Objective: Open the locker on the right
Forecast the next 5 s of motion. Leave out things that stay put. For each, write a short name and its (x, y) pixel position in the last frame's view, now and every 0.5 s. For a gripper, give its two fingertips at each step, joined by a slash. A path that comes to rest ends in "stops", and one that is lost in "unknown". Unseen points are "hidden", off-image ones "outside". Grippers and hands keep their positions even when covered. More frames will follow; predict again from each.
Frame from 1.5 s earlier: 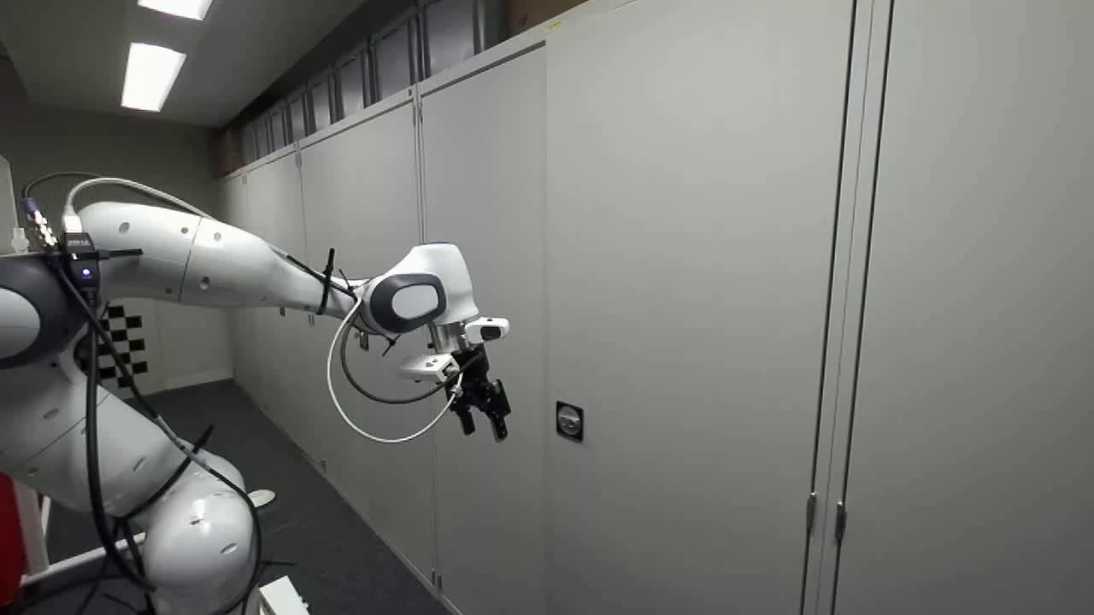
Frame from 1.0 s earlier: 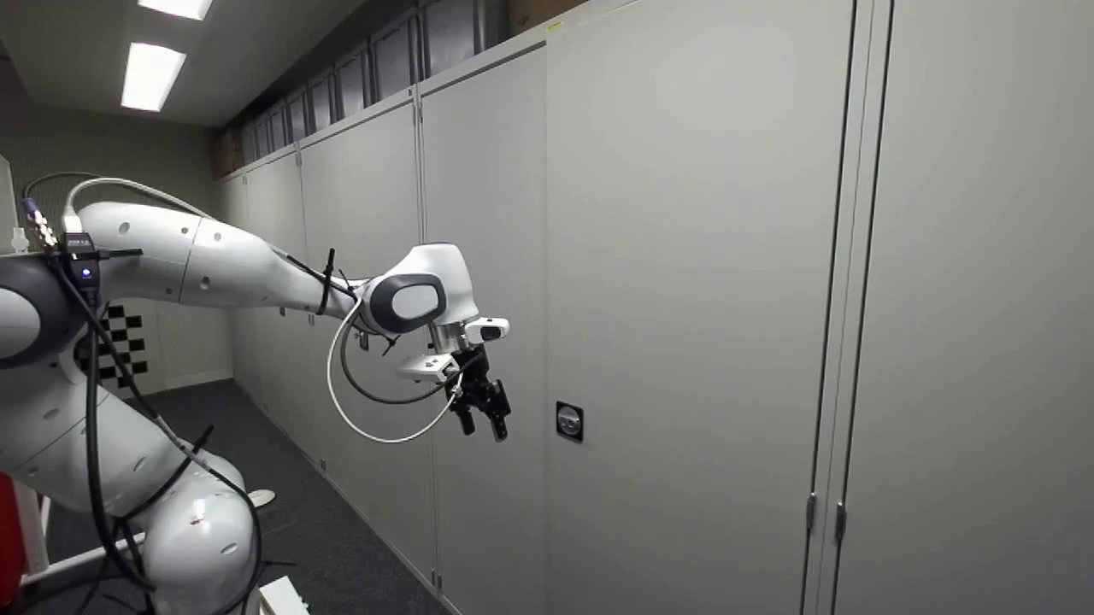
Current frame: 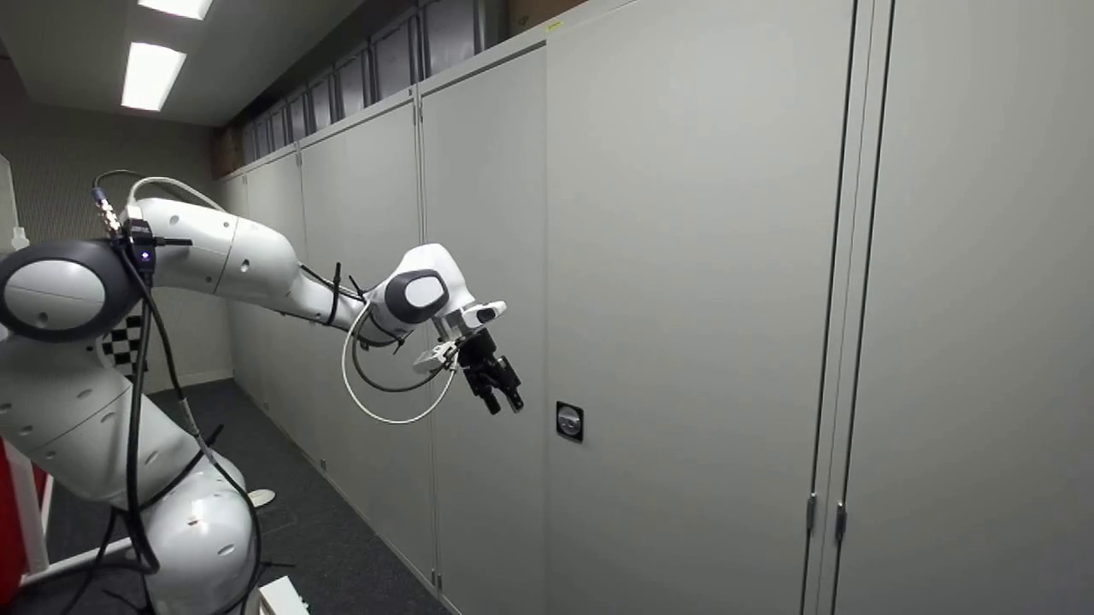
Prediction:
gripper: (521, 410)/(499, 412) (536, 370)/(520, 374) (546, 340)/(533, 343) (549, 321)/(536, 324) (543, 307)/(528, 308) (549, 304)/(532, 302) (555, 302)/(538, 300) (559, 301)/(542, 300) stops

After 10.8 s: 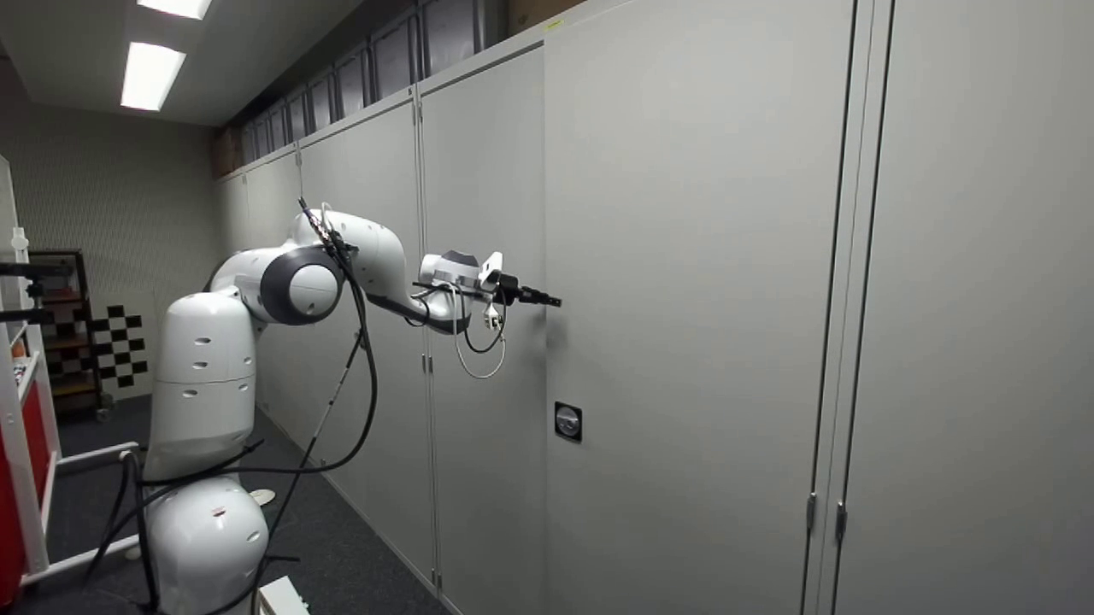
grey locker door with round lock: (687, 311) (687, 311) (687, 311) (684, 311) (682, 309) (679, 309) (675, 307) (672, 307) (668, 306) stops
gripper: (561, 303)/(550, 302) (563, 304)/(553, 303) (564, 305)/(555, 304) (559, 307)/(553, 306) (556, 310)/(552, 308) (552, 310)/(550, 309) (541, 310)/(541, 310) (532, 311)/(533, 311) (525, 313)/(527, 313) (516, 315)/(520, 315) (509, 317)/(515, 317)

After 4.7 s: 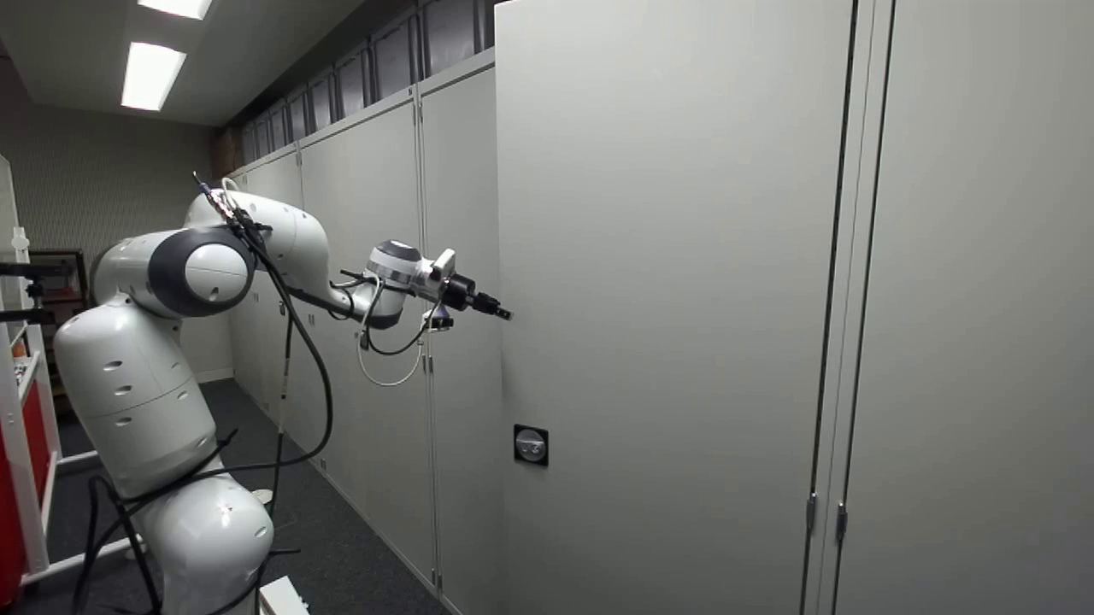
grey locker door with round lock: (665, 306) (661, 306) (660, 306) (657, 306) (655, 306) (653, 306) (651, 306) (648, 306) stops
gripper: (514, 316)/(518, 316) (507, 317)/(513, 317) (501, 319)/(508, 319) (495, 318)/(502, 318) (489, 319)/(497, 319) (483, 322)/(494, 321) (478, 325)/(492, 323) (474, 333)/(492, 331) (468, 339)/(490, 337) (462, 343)/(487, 340) (458, 346)/(484, 343)

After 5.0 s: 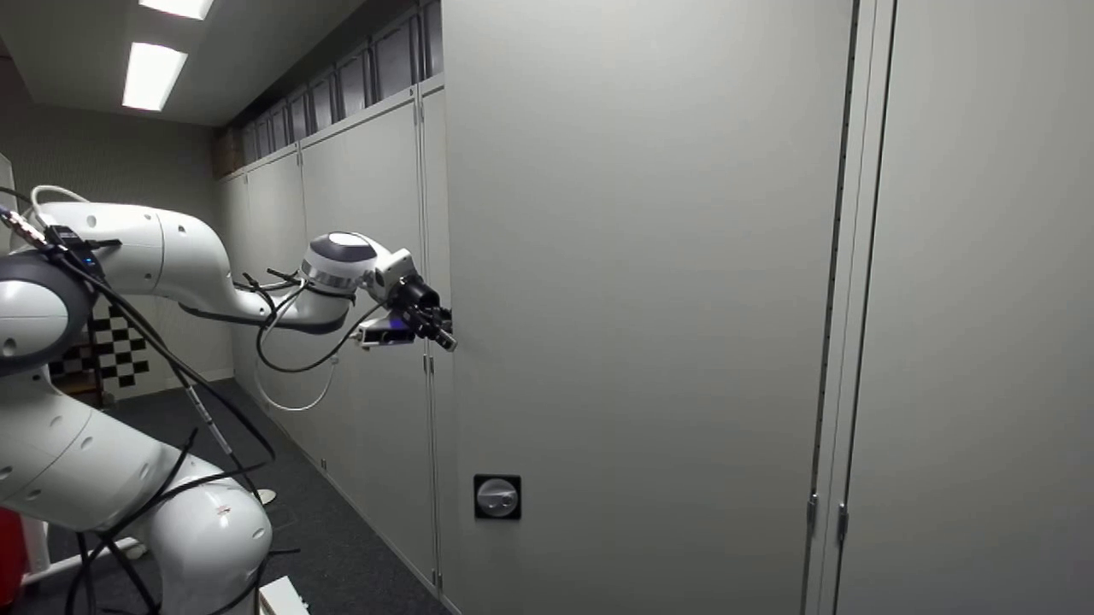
gripper: (458, 346)/(484, 343) (451, 355)/(483, 352) (449, 373)/(487, 371) (449, 374)/(488, 373) (447, 364)/(483, 363) (445, 354)/(477, 352) (446, 344)/(474, 344) (445, 329)/(468, 331) (447, 318)/(466, 321) (464, 318)/(482, 323) (484, 314)/(504, 322)

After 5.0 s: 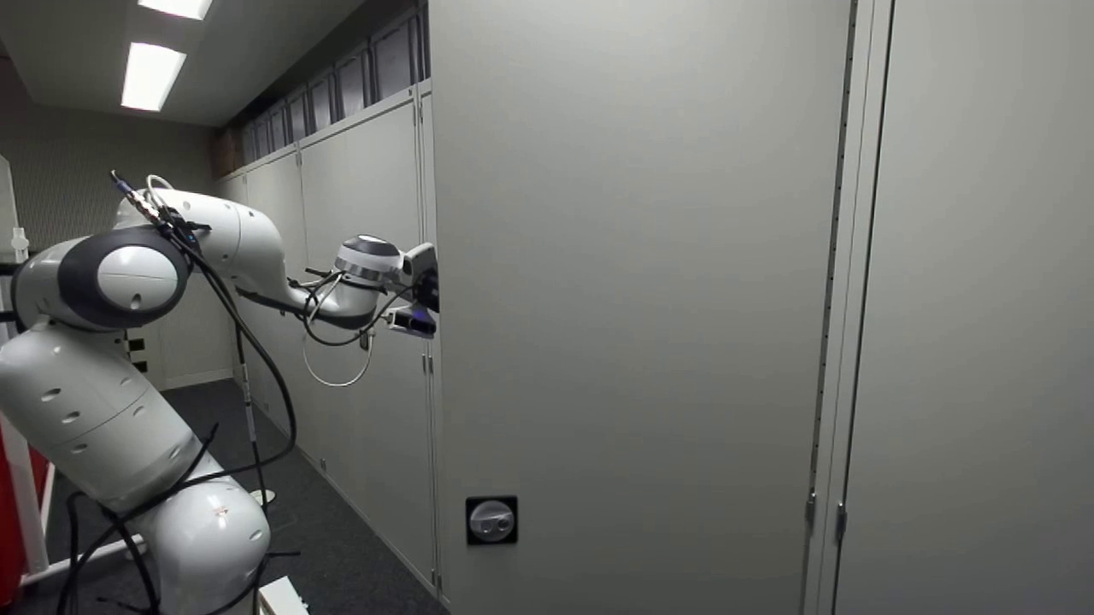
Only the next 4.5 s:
gripper: (484, 314)/(504, 322) (497, 309)/(510, 314) (496, 312)/(496, 312) (485, 312)/(485, 312) (482, 311)/(482, 311) (484, 312)/(484, 312) (486, 314)/(486, 314) (486, 314)/(486, 314) (488, 315)/(488, 315) (496, 322)/(496, 322)

